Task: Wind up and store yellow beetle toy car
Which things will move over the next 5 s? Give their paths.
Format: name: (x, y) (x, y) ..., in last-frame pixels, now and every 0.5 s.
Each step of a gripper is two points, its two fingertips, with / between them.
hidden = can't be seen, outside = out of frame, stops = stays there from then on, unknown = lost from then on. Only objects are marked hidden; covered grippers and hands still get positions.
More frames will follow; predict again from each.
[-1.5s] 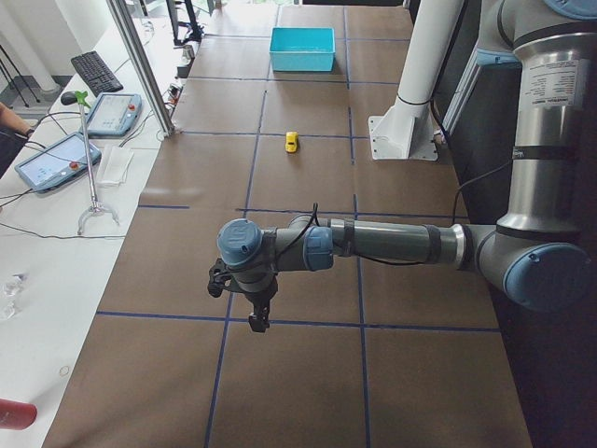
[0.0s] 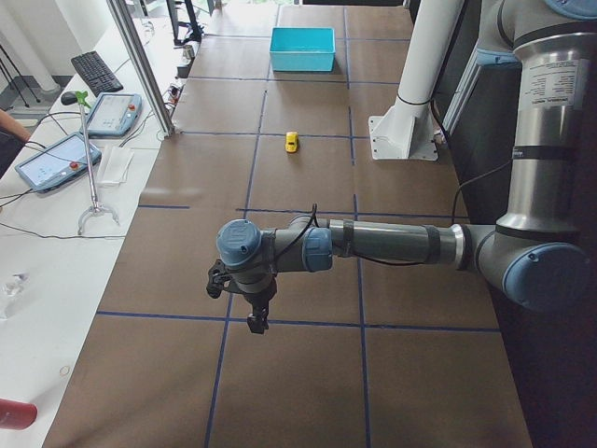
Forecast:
robot's left gripper: (266, 327)/(274, 294) (262, 323)/(270, 290) (258, 320)/(268, 287) (256, 313)/(266, 281) (255, 257)/(270, 231) (260, 211)/(280, 194) (268, 173)/(292, 161) (292, 140)/(316, 132) (302, 132)/(325, 128) (294, 128)/(316, 126) (288, 132)/(309, 130)
robot's right gripper: outside outside (298, 4)/outside (298, 5)/outside (300, 3)/outside (305, 2)/outside stops

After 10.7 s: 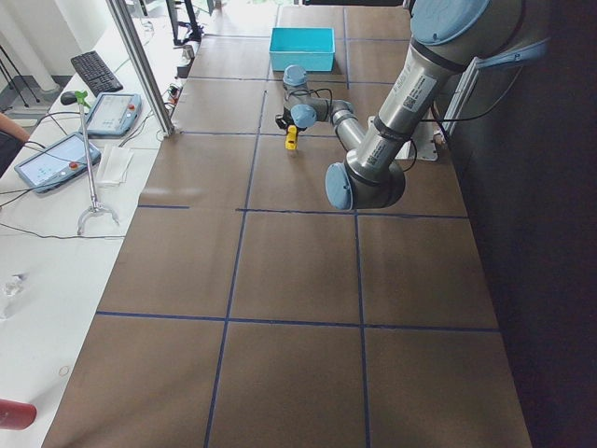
yellow beetle toy car: (291, 137) (292, 142) (293, 146) (294, 152) (294, 159) (294, 164) hidden hidden hidden (297, 76) (297, 76)
robot's left gripper: (288, 133)/(296, 134) (288, 136)/(297, 137) (289, 141)/(298, 141) (290, 147)/(299, 147) (290, 154)/(298, 155) (289, 166)/(299, 167) (283, 169)/(303, 171) (281, 167)/(303, 169) (279, 164)/(303, 164) (274, 168)/(300, 166) (265, 178)/(291, 171)

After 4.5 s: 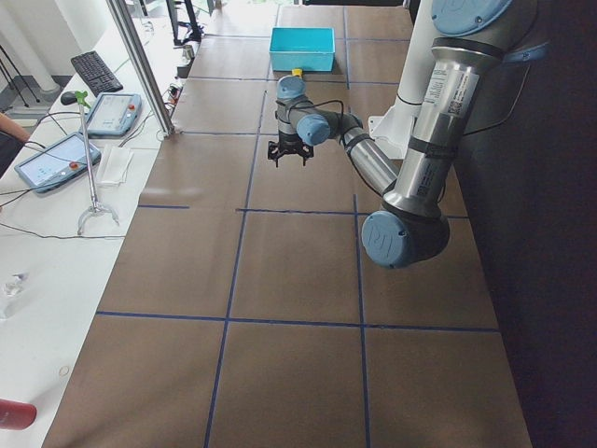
robot's left gripper: (274, 168)/(299, 166) (265, 179)/(291, 172) (257, 206)/(281, 193) (247, 242)/(266, 220) (252, 276)/(269, 250) (258, 302)/(271, 272) (261, 320)/(270, 287) (270, 320)/(275, 287) (273, 322)/(277, 288) stops
robot's right gripper: (305, 2)/outside (304, 3)/outside (304, 4)/outside (306, 2)/outside (302, 3)/outside (299, 14)/(287, 13) (308, 25)/(294, 25) (315, 40)/(297, 39) (318, 50)/(299, 49) (314, 54)/(296, 55) (307, 60)/(289, 62)

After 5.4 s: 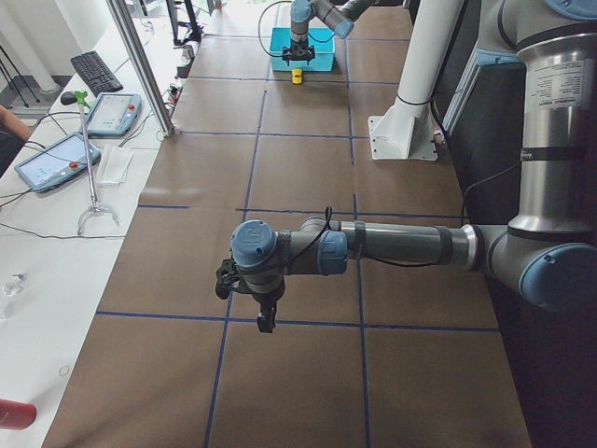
yellow beetle toy car: (297, 76) (297, 76) (297, 76) (297, 76) (296, 70) (295, 59) (297, 45) (300, 44) (304, 42) (307, 45) hidden
robot's right gripper: (305, 63)/(287, 64) (304, 65)/(286, 66) (302, 69)/(285, 69) (302, 70)/(286, 71) (298, 72)/(290, 73) (299, 60)/(291, 60) (302, 33)/(293, 33) (308, 29)/(300, 30) (307, 37)/(299, 38) (310, 46)/(302, 46) (311, 49)/(303, 49)

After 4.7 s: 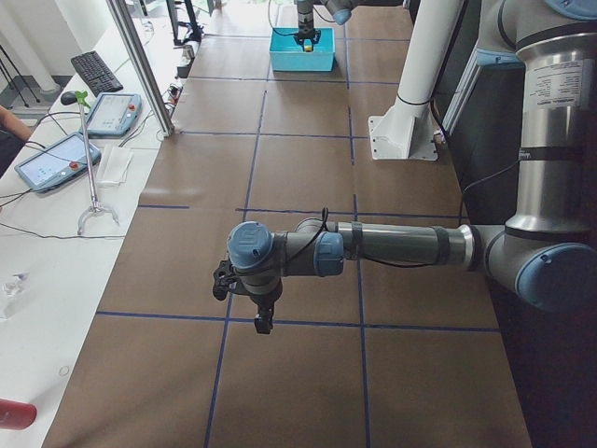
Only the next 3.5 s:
robot's right gripper: (310, 48)/(303, 48) (312, 48)/(301, 49) (310, 41)/(293, 42) (305, 14)/(290, 11) outside outside stops

